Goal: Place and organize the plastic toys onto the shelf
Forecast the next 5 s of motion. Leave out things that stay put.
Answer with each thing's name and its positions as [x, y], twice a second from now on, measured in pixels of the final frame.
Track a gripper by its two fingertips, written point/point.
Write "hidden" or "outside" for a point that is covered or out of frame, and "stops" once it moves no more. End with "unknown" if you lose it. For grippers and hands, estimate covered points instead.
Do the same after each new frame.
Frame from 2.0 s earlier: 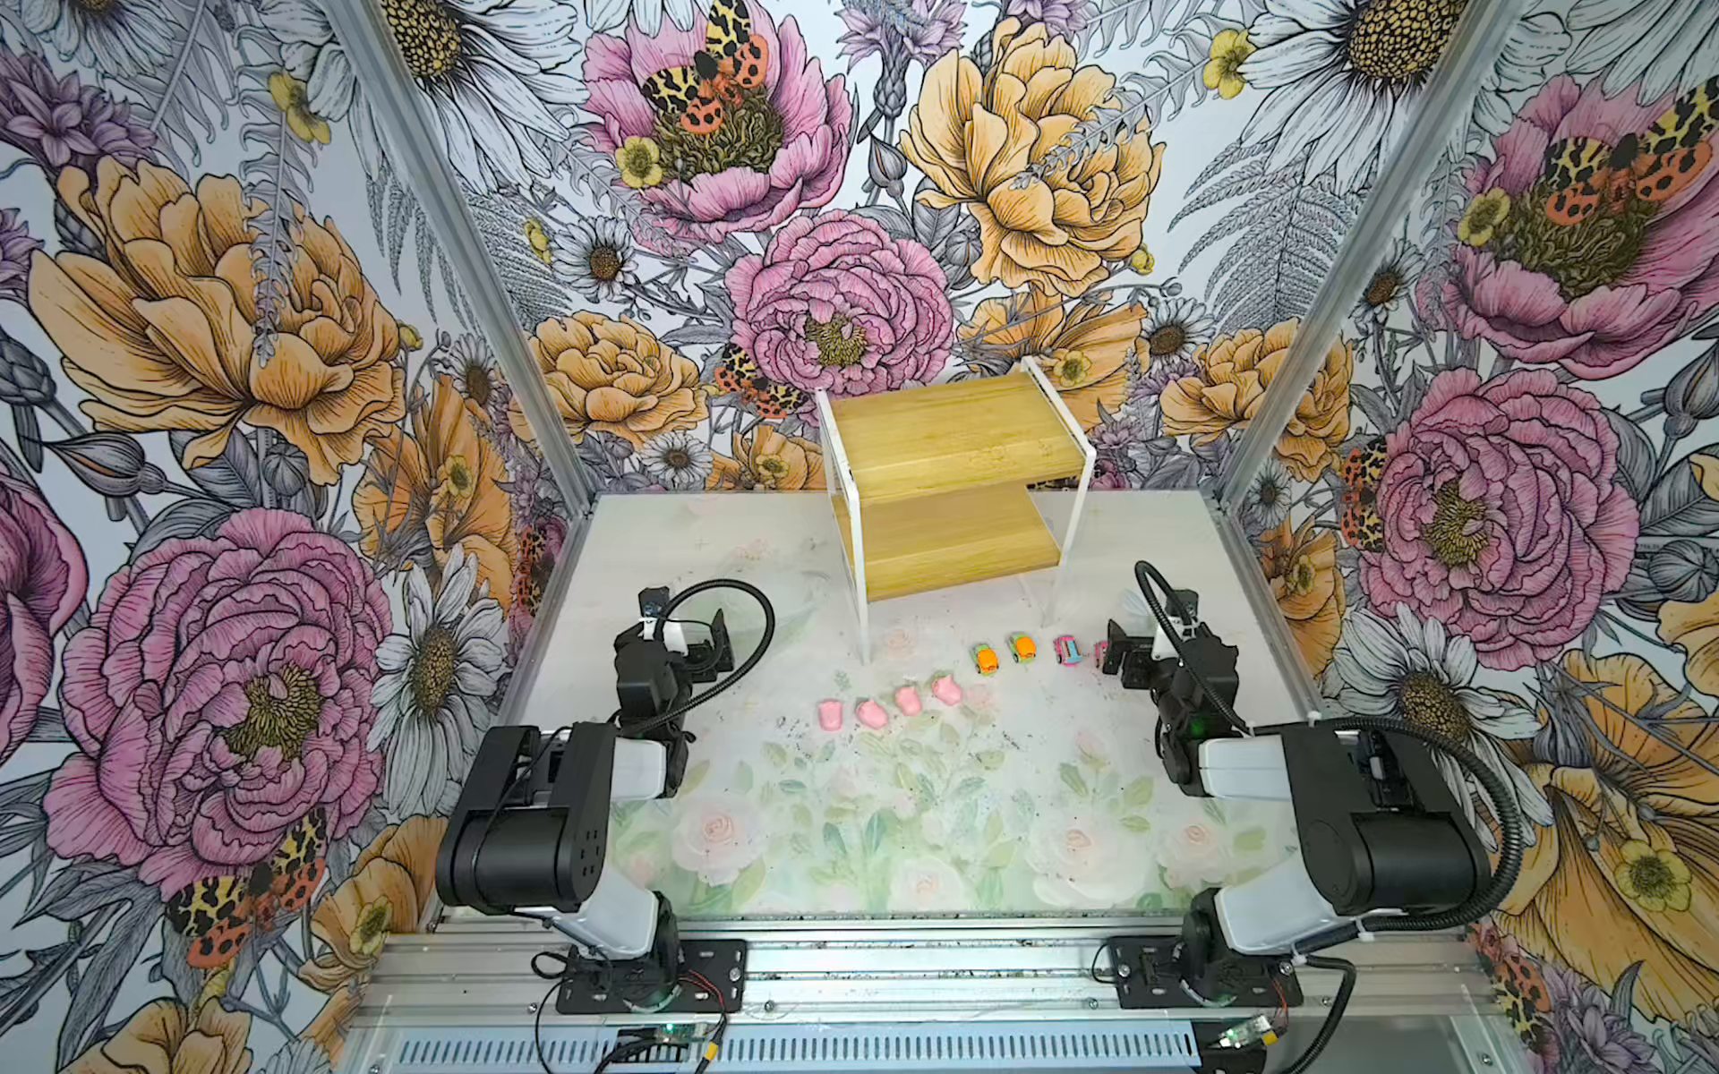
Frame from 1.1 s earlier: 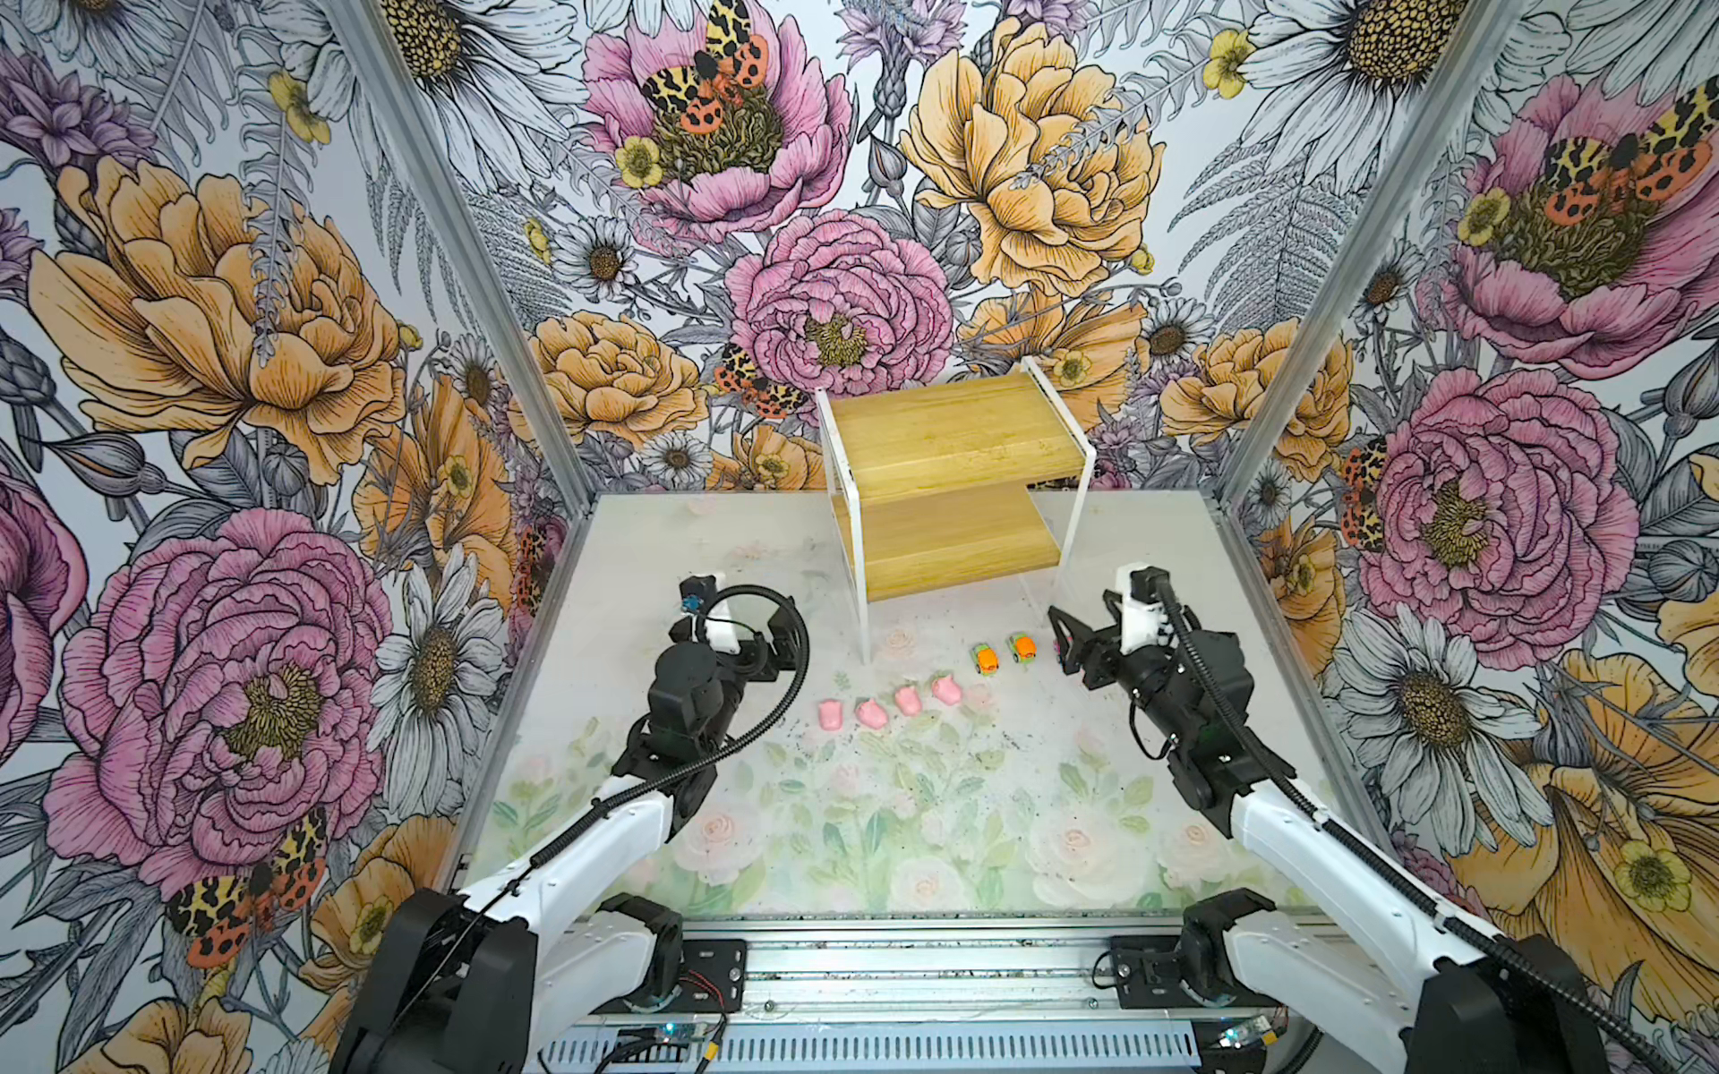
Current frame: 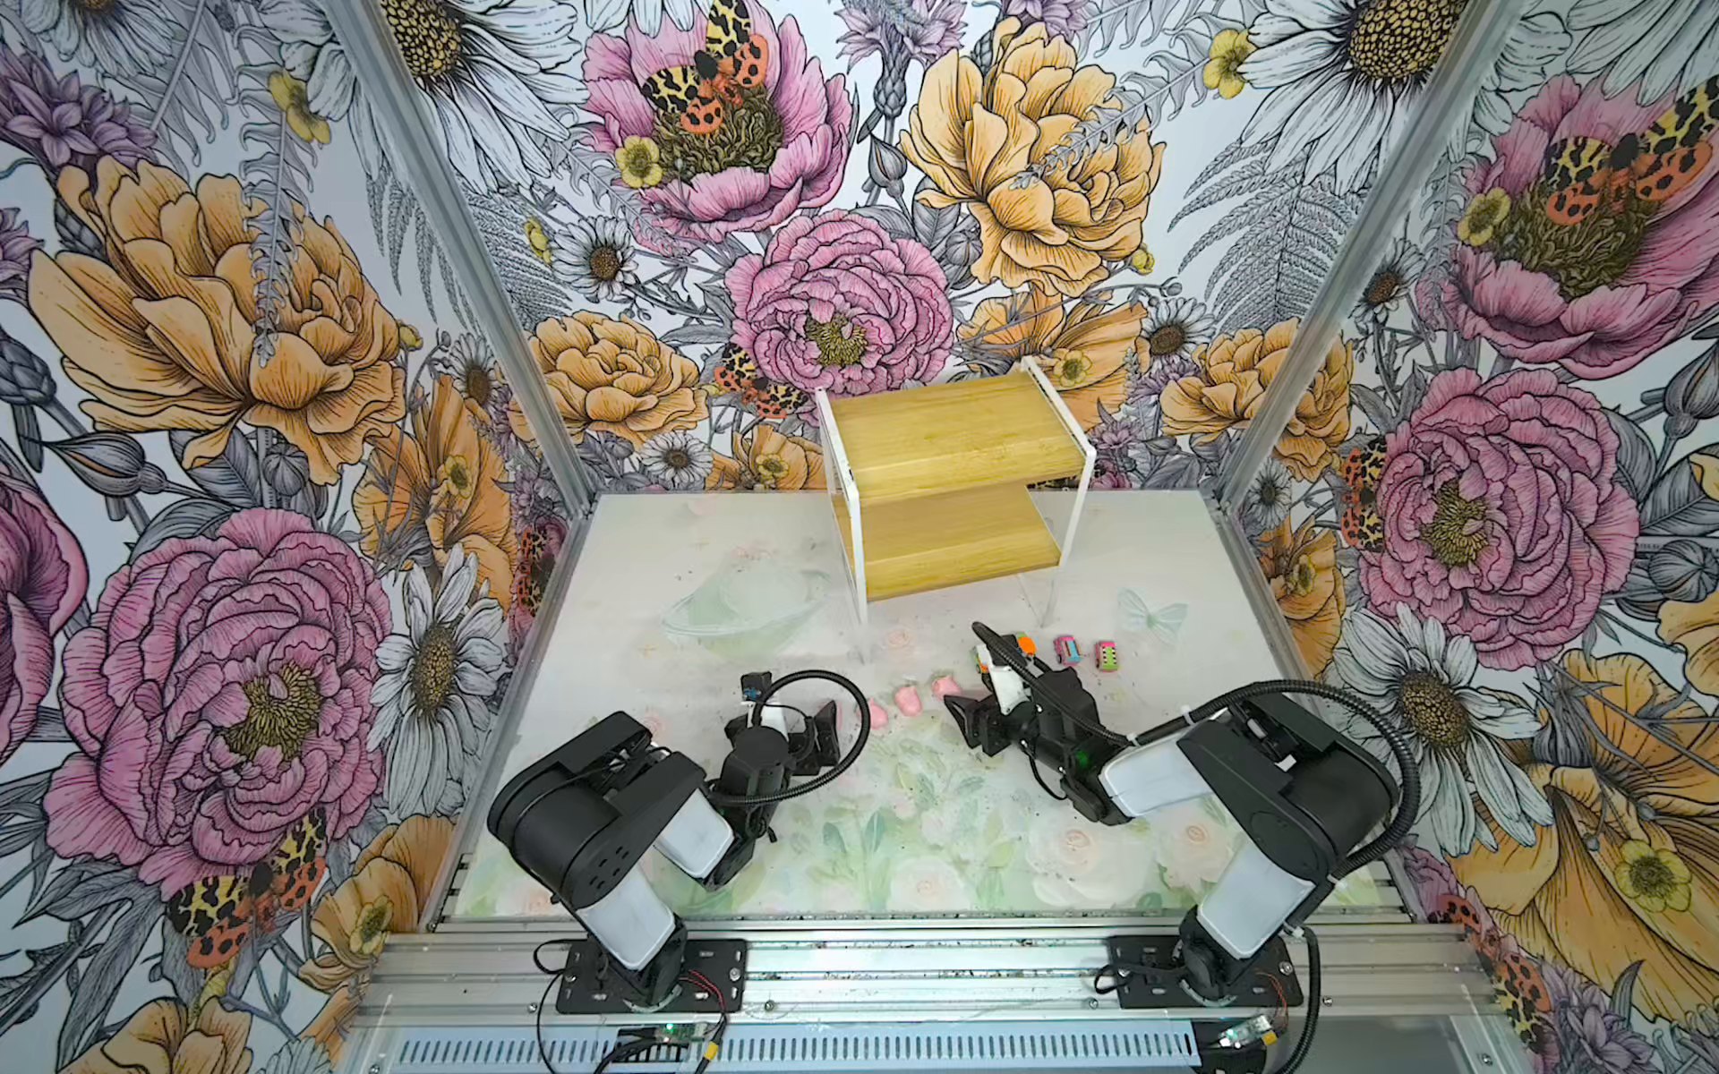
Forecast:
pink toy pig: [945, 690] [945, 690] [945, 690] [945, 687] [945, 685] [945, 680] [945, 685] [946, 684] [956, 671] [988, 608] [1011, 547]
robot's right gripper: [946, 698]/[982, 680] [936, 697]/[970, 678] [934, 700]/[966, 682] [933, 694]/[958, 680] [935, 691]/[954, 680] [935, 681]/[954, 670] [935, 697]/[956, 684] [939, 694]/[952, 686] [943, 686]/[956, 679] [980, 602]/[995, 597] [1001, 546]/[1018, 543]

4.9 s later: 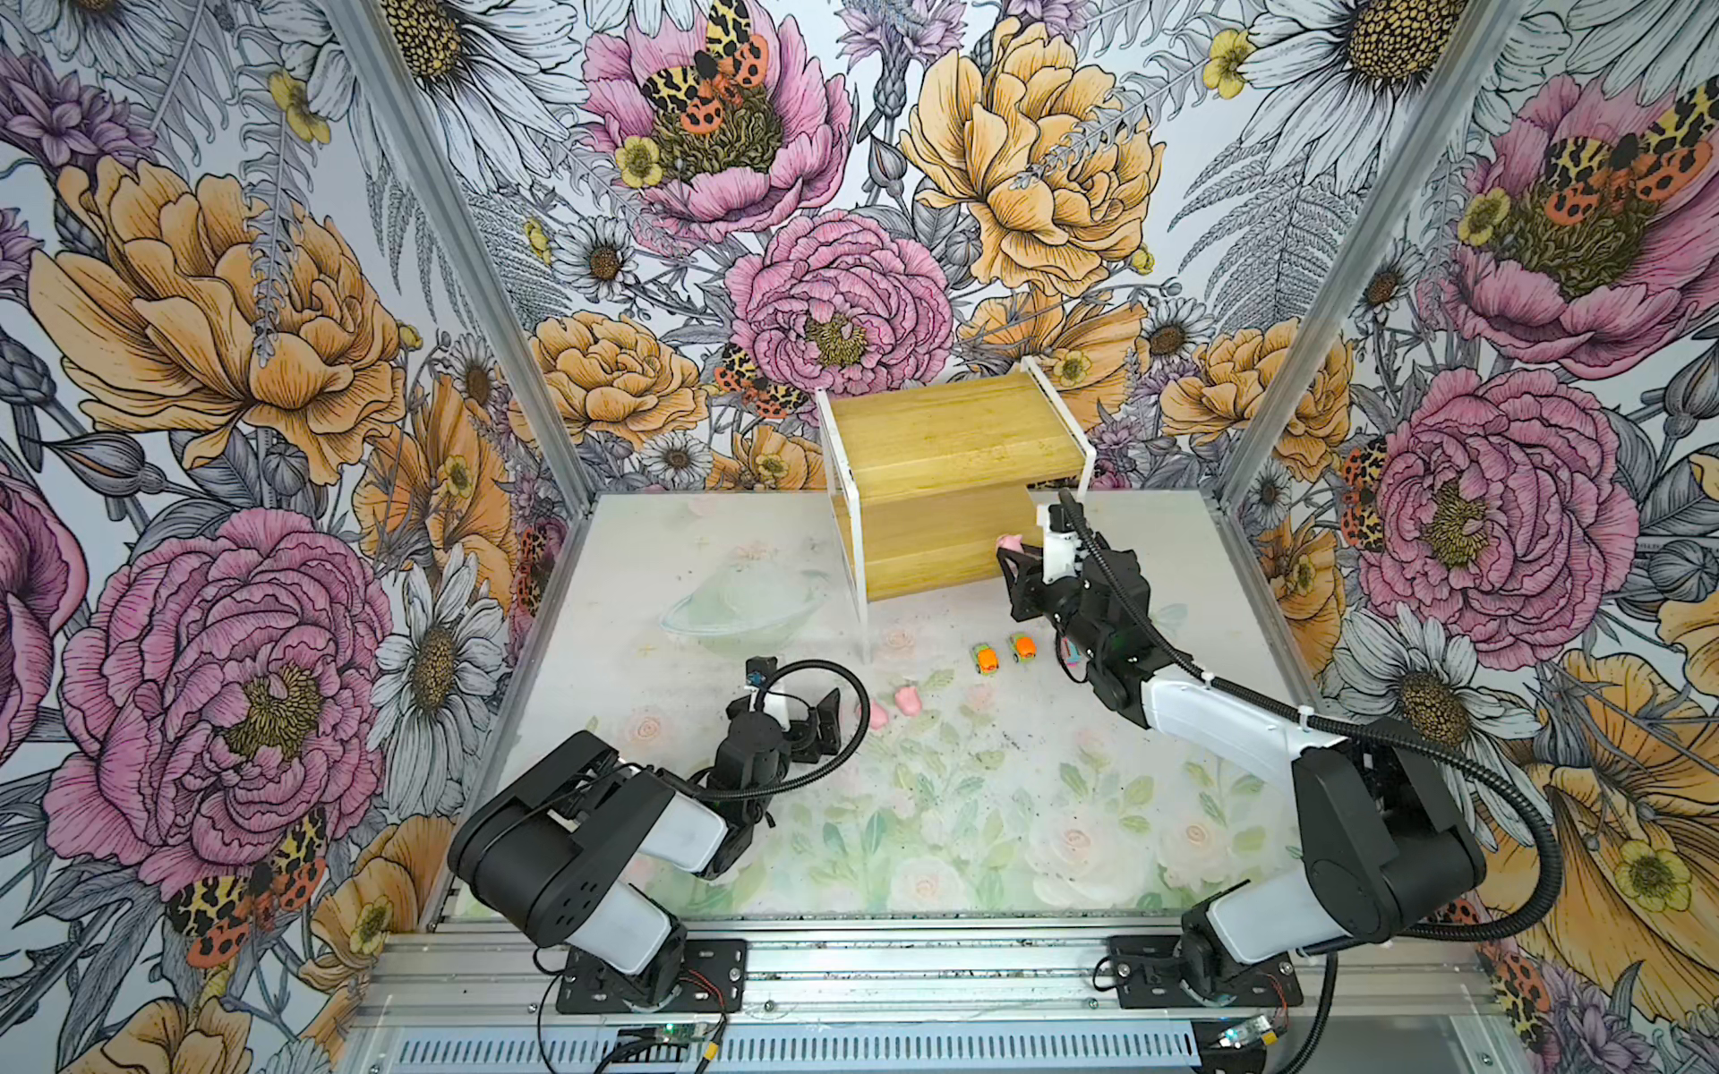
robot's right gripper: [1000, 551]/[1017, 548] [1007, 538]/[1025, 537] [1013, 541]/[1030, 540] [1016, 543]/[1033, 543] [1015, 549]/[1034, 549] [1013, 551]/[1037, 550] [1009, 551]/[1042, 550] [1015, 576]/[1055, 572] [995, 694]/[1029, 679] [930, 732]/[959, 713] [905, 710]/[933, 692]

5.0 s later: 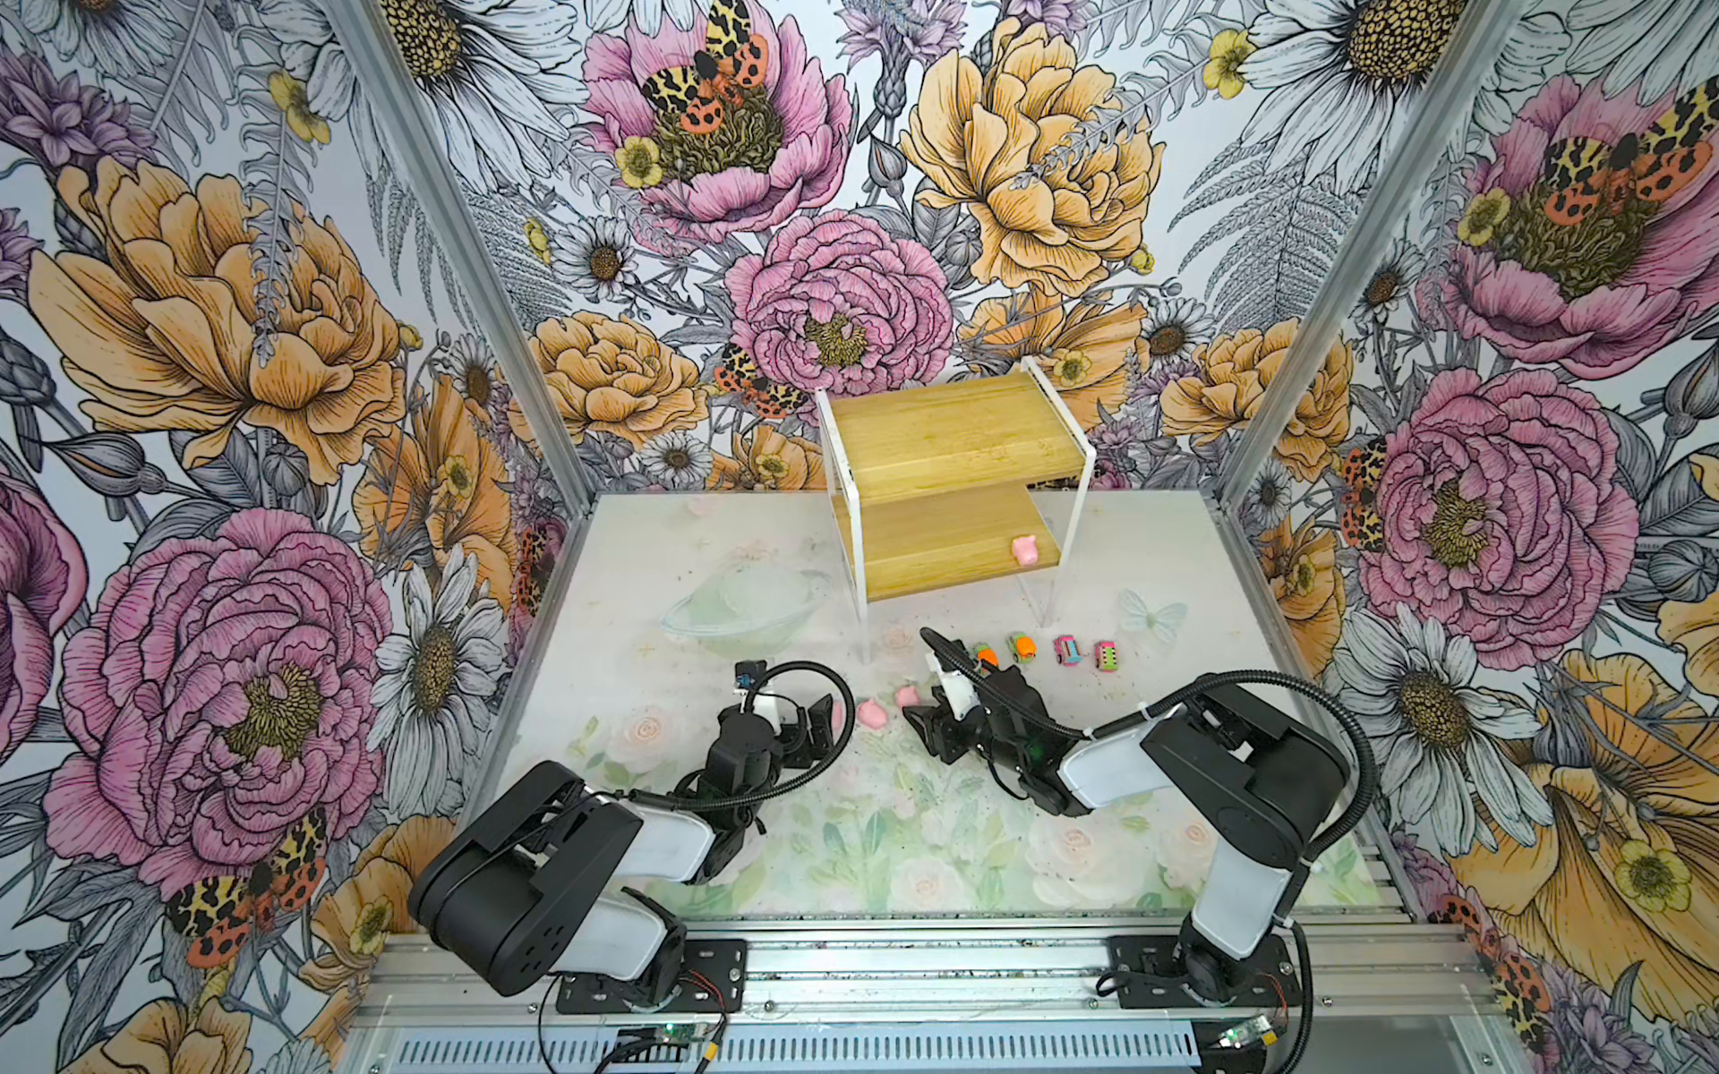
pink toy pig: [908, 698] [908, 698] [908, 697] [908, 693] [910, 686] [941, 643] [985, 574] [984, 552] stops
robot's right gripper: [905, 710]/[933, 692] [902, 711]/[927, 695] [896, 706]/[920, 692] [898, 701]/[917, 691] [899, 694]/[917, 685] [927, 649]/[945, 643] [977, 575]/[997, 573] [972, 553]/[993, 553] [970, 561]/[991, 562] stops

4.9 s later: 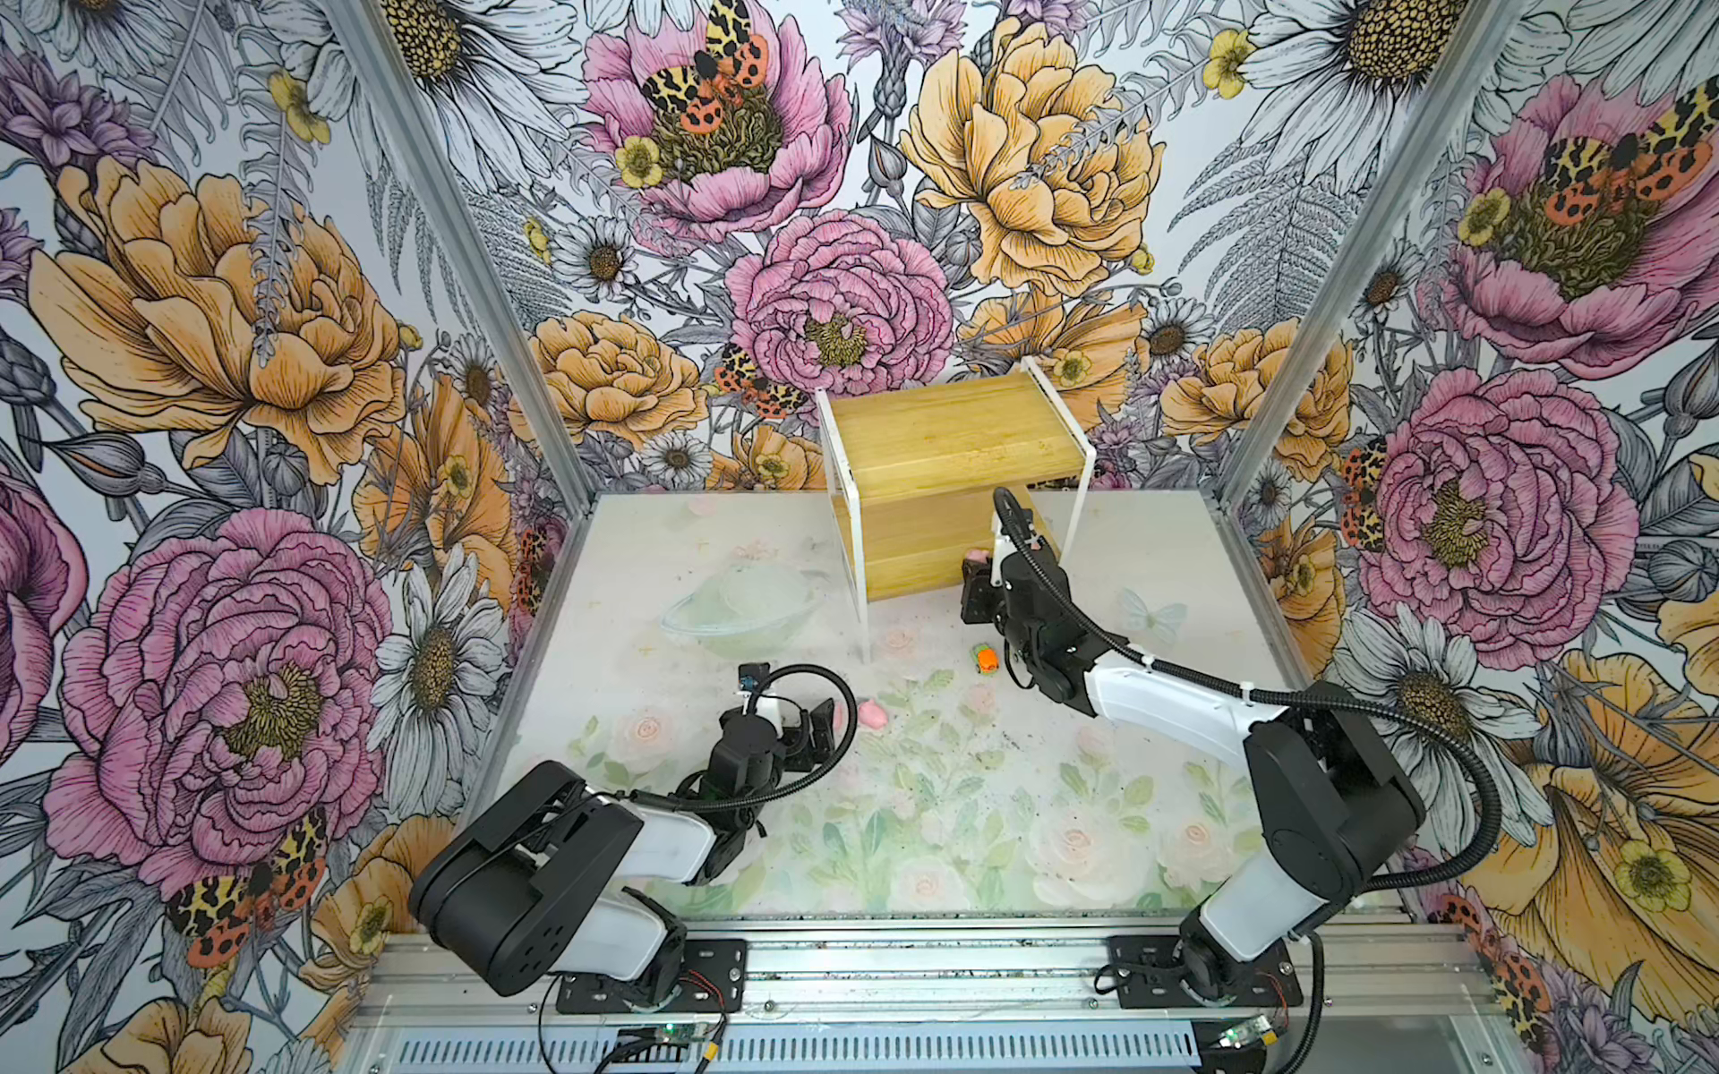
robot's right gripper: [964, 564]/[984, 564] [961, 561]/[980, 561] [965, 560]/[985, 559] [967, 558]/[986, 558] [963, 555]/[982, 556] [959, 556]/[984, 556] [953, 564]/[987, 563] [966, 644]/[1000, 636] [926, 725]/[955, 710] [888, 722]/[912, 703] [864, 720]/[887, 699]

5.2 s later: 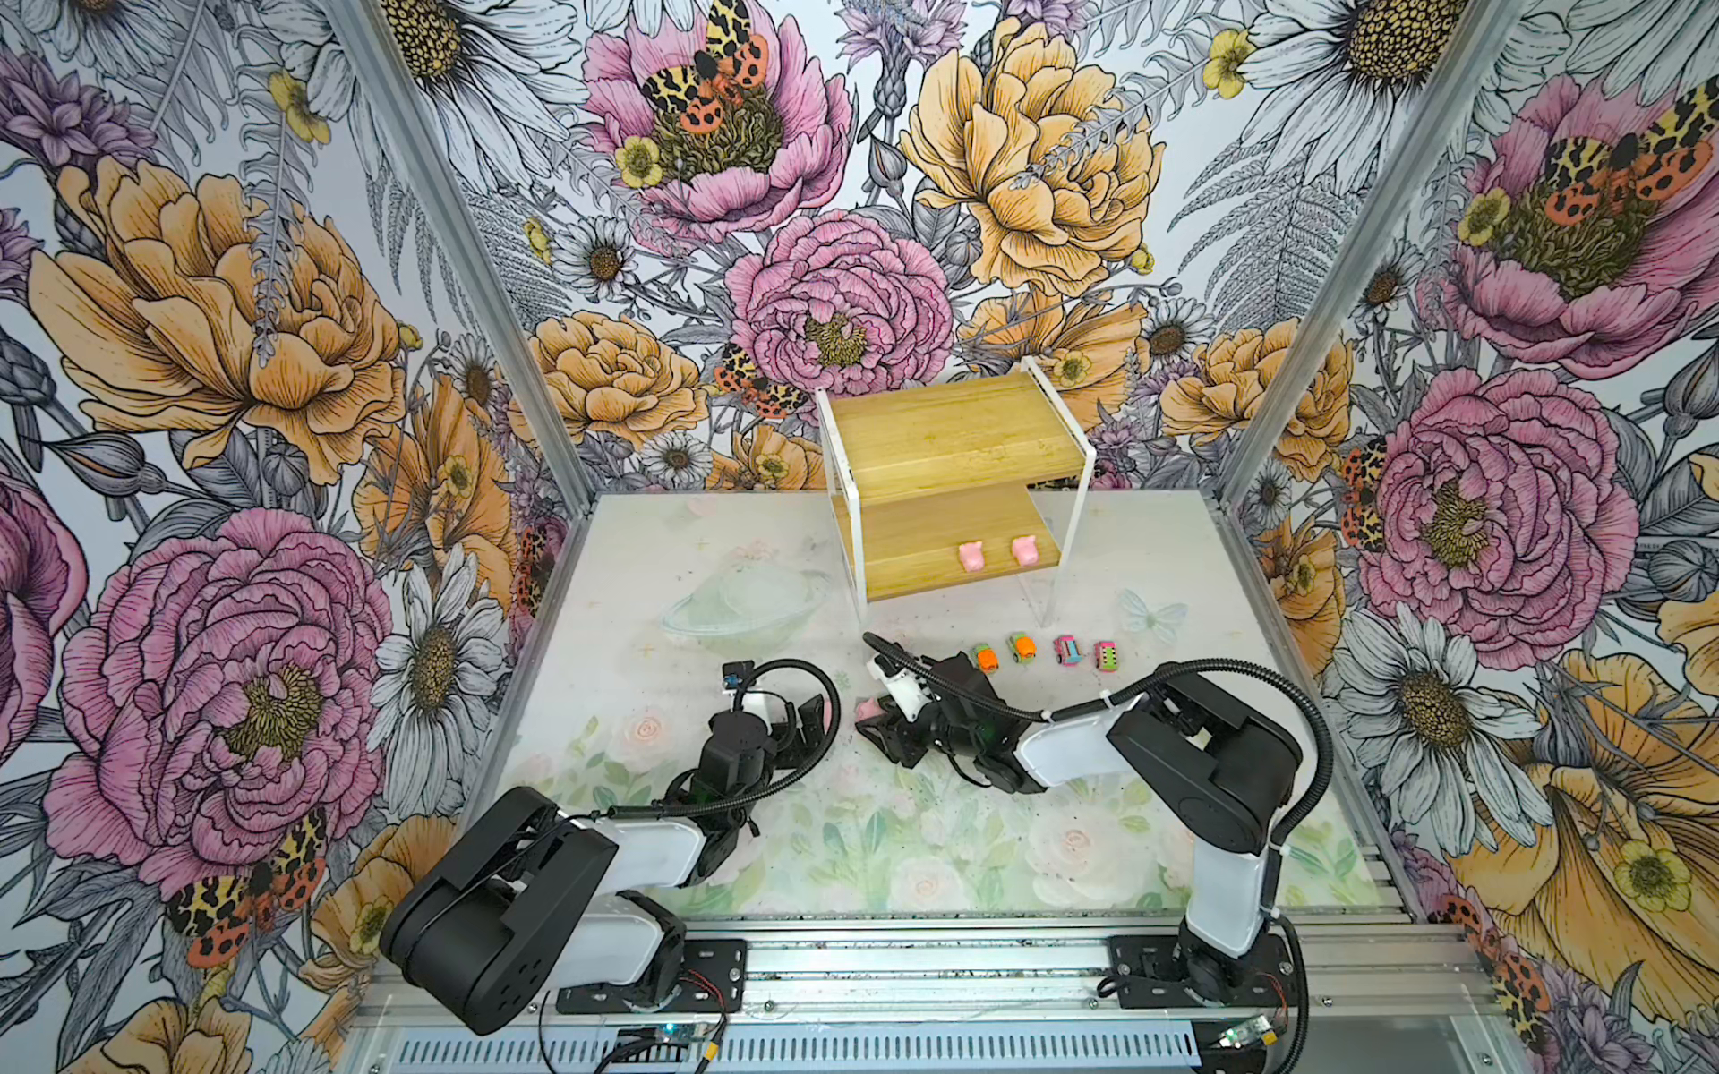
pink toy pig: [870, 714] [865, 717] [866, 716] [877, 700] [907, 640] [920, 604] [934, 569] stops
robot's right gripper: [857, 727]/[878, 706] [854, 732]/[874, 712] [857, 728]/[873, 712] [874, 717]/[890, 706] [897, 638]/[916, 632] [932, 585]/[953, 583] [924, 573]/[944, 573] stops

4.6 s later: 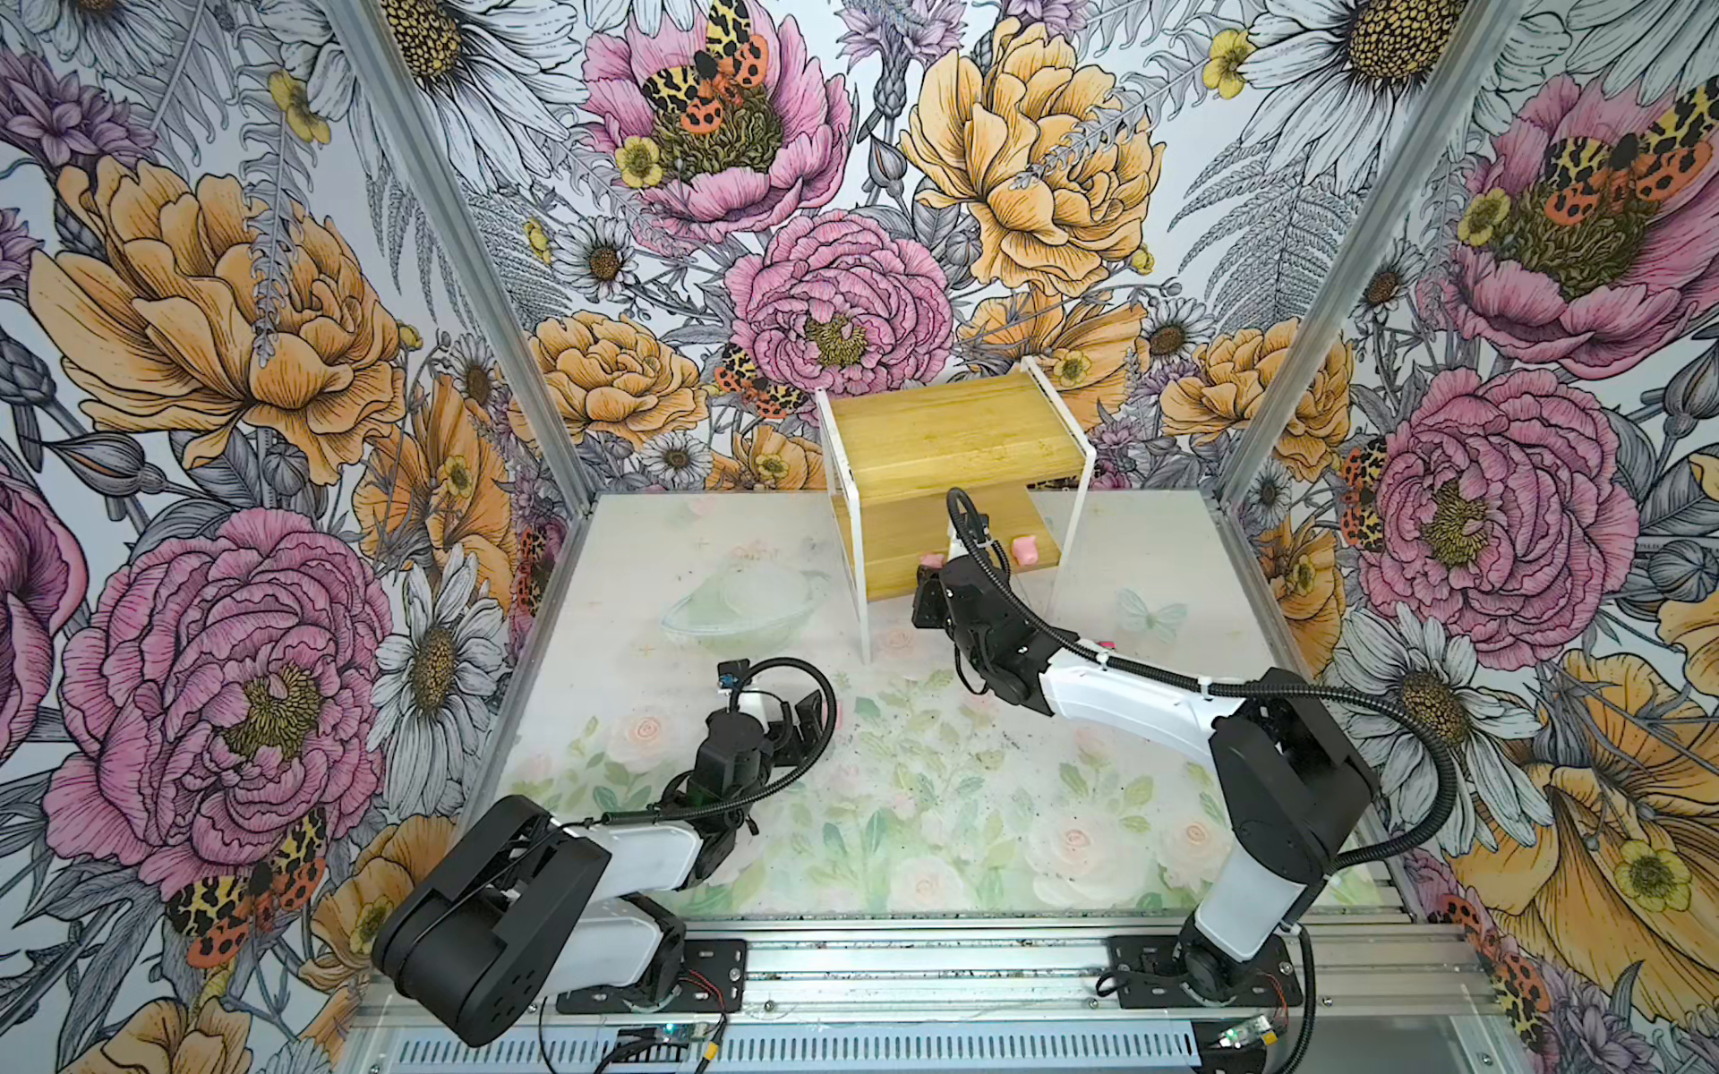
robot's left gripper: [756, 700]/[818, 695] [755, 701]/[818, 696] [755, 701]/[818, 696] [755, 701]/[818, 696] [755, 701]/[817, 696] [750, 695]/[813, 690] [736, 701]/[800, 693] [720, 706]/[781, 691] stops
robot's right gripper: [921, 569]/[941, 571] [919, 571]/[941, 572] [919, 570]/[942, 572] [911, 569]/[944, 572] [922, 586]/[961, 589] [907, 706]/[942, 690] [847, 747]/[880, 725] [820, 734]/[853, 717] [819, 720]/[850, 708] stops

